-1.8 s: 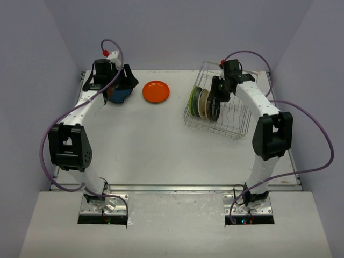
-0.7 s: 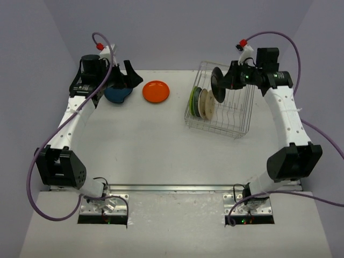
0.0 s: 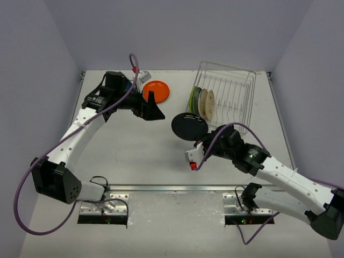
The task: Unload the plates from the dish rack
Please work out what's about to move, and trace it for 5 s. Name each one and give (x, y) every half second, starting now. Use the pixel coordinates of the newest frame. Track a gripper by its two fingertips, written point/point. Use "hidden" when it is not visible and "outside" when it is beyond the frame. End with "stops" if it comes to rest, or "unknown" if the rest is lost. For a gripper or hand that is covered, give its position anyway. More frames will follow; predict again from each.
black plate: (190, 127) (183, 131) (175, 126) (160, 96) (157, 79) (154, 87) (155, 91) stops
beige plate with small motifs: (210, 105) (210, 105) (210, 105) (210, 105) (210, 105) (210, 105) (210, 105) (210, 105) (210, 105) (209, 105) (215, 95)
robot's left gripper: (155, 110)/(164, 117) (163, 125)/(170, 132) (169, 132)/(169, 132) (150, 92)/(150, 92) (152, 84)/(153, 84) (148, 88)/(152, 87) (136, 85)/(151, 84) (115, 67)/(135, 68) (117, 78)/(136, 78) (117, 79)/(136, 79) (118, 81)/(137, 81)
robot's right gripper: (195, 138)/(195, 138) (190, 141)/(190, 141) (187, 144)/(187, 143) (194, 143)/(195, 126) (193, 139)/(208, 122) (188, 132)/(204, 119) (195, 97)/(213, 97) (203, 101)/(218, 104) (203, 96)/(217, 98) (207, 99)/(208, 99) (220, 88)/(220, 88)

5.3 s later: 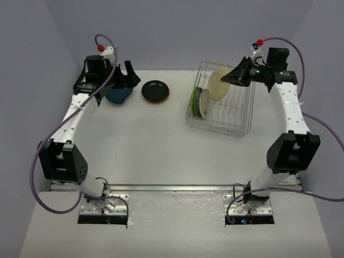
beige plate with small motifs: (219, 83) (193, 128) (187, 132) (179, 139) (170, 127) (155, 86) (154, 85) (155, 90) stops
robot's left gripper: (124, 80)/(141, 80) (142, 101)/(149, 108) (156, 129)/(163, 135) (164, 134)/(168, 137) (160, 123)/(160, 123) (145, 83)/(145, 83) (145, 86)/(146, 85) (137, 84)/(148, 82) (111, 48)/(133, 52) (112, 76)/(133, 81) (112, 76)/(133, 81)
robot's right gripper: (221, 79)/(221, 79) (197, 139)/(197, 139) (194, 141)/(194, 140) (186, 147)/(186, 147) (191, 149)/(184, 139) (193, 140)/(191, 121) (187, 132)/(192, 111) (186, 98)/(204, 85) (194, 94)/(206, 94) (198, 94)/(206, 94) (202, 97)/(203, 97)

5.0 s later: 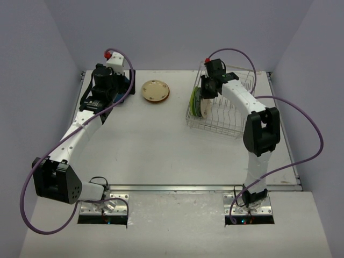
cream plate with dark patch: (205, 104) (213, 93) (204, 90) (189, 122) (180, 139) (178, 137) (167, 107) (156, 84) (154, 89) (153, 91) (152, 92)
robot's left gripper: (112, 76)/(133, 81) (114, 76)/(134, 80) (122, 75)/(139, 78) (138, 94)/(147, 100) (159, 128)/(165, 137) (164, 130)/(165, 132) (157, 105)/(157, 105) (143, 80)/(143, 80) (142, 90)/(147, 89) (124, 83)/(138, 81) (117, 77)/(133, 77)
robot's right gripper: (202, 96)/(204, 97) (207, 93)/(207, 93) (209, 82)/(209, 82) (189, 146)/(189, 146) (191, 149)/(191, 149) (187, 147)/(187, 147) (192, 151)/(186, 136) (197, 132)/(208, 114) (199, 103)/(215, 102) (196, 96)/(203, 97) (196, 94)/(203, 95)

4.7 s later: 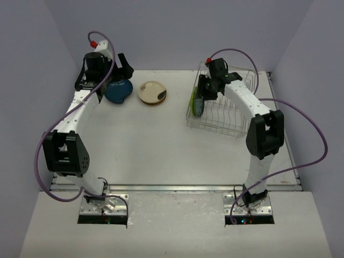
blue patterned plate: (199, 102) (199, 102) (199, 102) (201, 98) (203, 92) (199, 78) (185, 130) (181, 129) (178, 128) (177, 130) (170, 133)
robot's left gripper: (117, 72)/(133, 71) (117, 78)/(133, 77) (117, 78)/(133, 77) (117, 79)/(134, 78) (119, 80)/(135, 78) (120, 78)/(136, 77) (123, 82)/(139, 87) (152, 120)/(160, 128) (165, 133)/(167, 135) (147, 105)/(147, 105) (146, 106)/(150, 105)
robot's right gripper: (197, 97)/(203, 98) (196, 95)/(203, 95) (195, 93)/(201, 93) (195, 94)/(196, 94) (205, 86)/(205, 86) (206, 70)/(206, 70) (195, 138)/(195, 138) (192, 142)/(192, 142) (186, 141)/(186, 141) (193, 144)/(186, 132) (195, 144)/(194, 125)

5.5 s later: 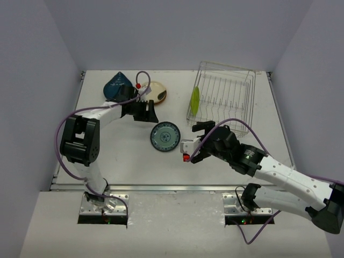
blue patterned plate: (165, 137) (167, 137) (170, 137) (162, 117) (156, 87) (152, 87) (152, 91) stops
lime green plate: (195, 101) (195, 101) (195, 101) (195, 101) (195, 101) (195, 101) (195, 101) (195, 101) (198, 96) (202, 80) (191, 119)
robot's left gripper: (152, 121)/(159, 122) (159, 130)/(161, 131) (162, 134)/(162, 134) (150, 107)/(150, 107) (144, 83)/(144, 83) (141, 85)/(142, 85) (127, 92)/(142, 89) (122, 90)/(138, 89) (123, 93)/(139, 92) (129, 91)/(143, 90) (140, 102)/(149, 105)
robot's right gripper: (195, 144)/(197, 124) (196, 144)/(198, 124) (196, 144)/(198, 124) (196, 143)/(198, 123) (196, 142)/(199, 122) (200, 109)/(216, 96) (187, 102)/(202, 100) (190, 96)/(196, 97) (196, 94)/(196, 94) (199, 79)/(199, 79) (195, 136)/(195, 135)

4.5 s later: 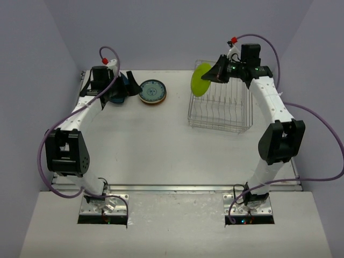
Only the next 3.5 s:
lime green plate: (202, 80) (191, 119) (184, 139) (181, 142) (162, 99) (149, 82) (149, 87) (150, 91)
robot's left gripper: (127, 92)/(142, 91) (136, 94)/(147, 97) (165, 129)/(170, 134) (172, 144)/(172, 144) (151, 99)/(151, 99) (144, 87)/(144, 87) (138, 88)/(150, 85) (111, 69)/(130, 71)
robot's right gripper: (202, 78)/(202, 78) (194, 132)/(194, 131) (191, 142)/(191, 142) (189, 146)/(189, 146) (194, 146)/(188, 136) (198, 145)/(193, 132) (196, 140)/(194, 124) (212, 116)/(226, 100)

